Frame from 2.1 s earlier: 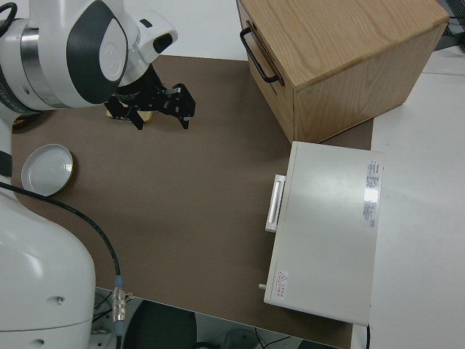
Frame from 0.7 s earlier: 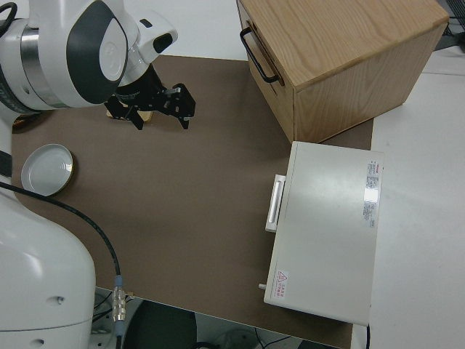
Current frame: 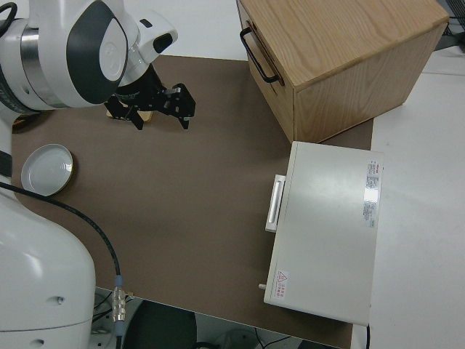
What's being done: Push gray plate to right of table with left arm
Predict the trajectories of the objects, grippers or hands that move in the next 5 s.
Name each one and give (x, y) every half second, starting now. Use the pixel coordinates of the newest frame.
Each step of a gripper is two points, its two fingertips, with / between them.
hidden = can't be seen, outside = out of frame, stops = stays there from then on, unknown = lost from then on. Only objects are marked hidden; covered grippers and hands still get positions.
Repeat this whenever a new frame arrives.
gray plate: (47, 170) (47, 170) (47, 170) (47, 170) (47, 170) (47, 170) (47, 170) (47, 170) (48, 171) (50, 172) (56, 174)
left black gripper: outside outside outside outside outside (15, 158)/(1, 162) (21, 164)/(3, 168) (28, 171)/(6, 175) (31, 175)/(11, 179) (30, 177)/(20, 178) (35, 179)/(30, 180)

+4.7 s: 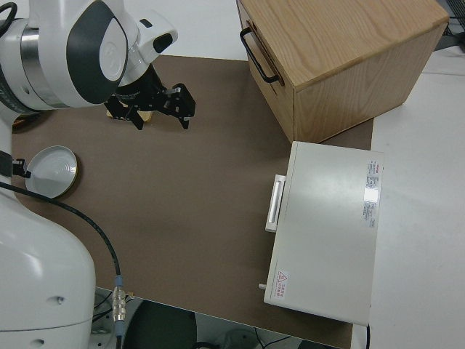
gray plate: (51, 172) (61, 175) (72, 178) (98, 178) (123, 178) (142, 182) (159, 188) (176, 194) (193, 201) (196, 201) (200, 202)
left black gripper: (29, 177)/(25, 178) (39, 181)/(35, 181) (50, 184)/(46, 184) (75, 186)/(71, 186) (99, 188)/(96, 189) (117, 192)/(114, 192) (134, 198)/(131, 199) (150, 205)/(147, 206) (166, 212)/(163, 212) (173, 210)/(164, 213) (180, 208)/(165, 214)

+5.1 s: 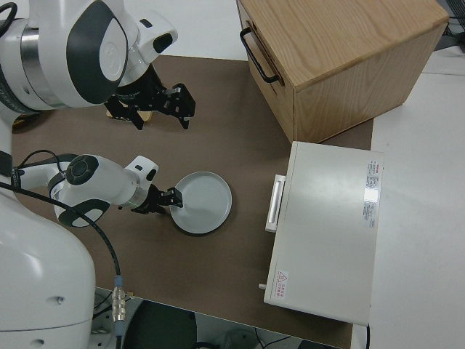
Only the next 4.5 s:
left black gripper: (181, 207)/(165, 214) (149, 184)/(125, 191) (116, 161)/(85, 167) outside outside outside outside outside outside outside

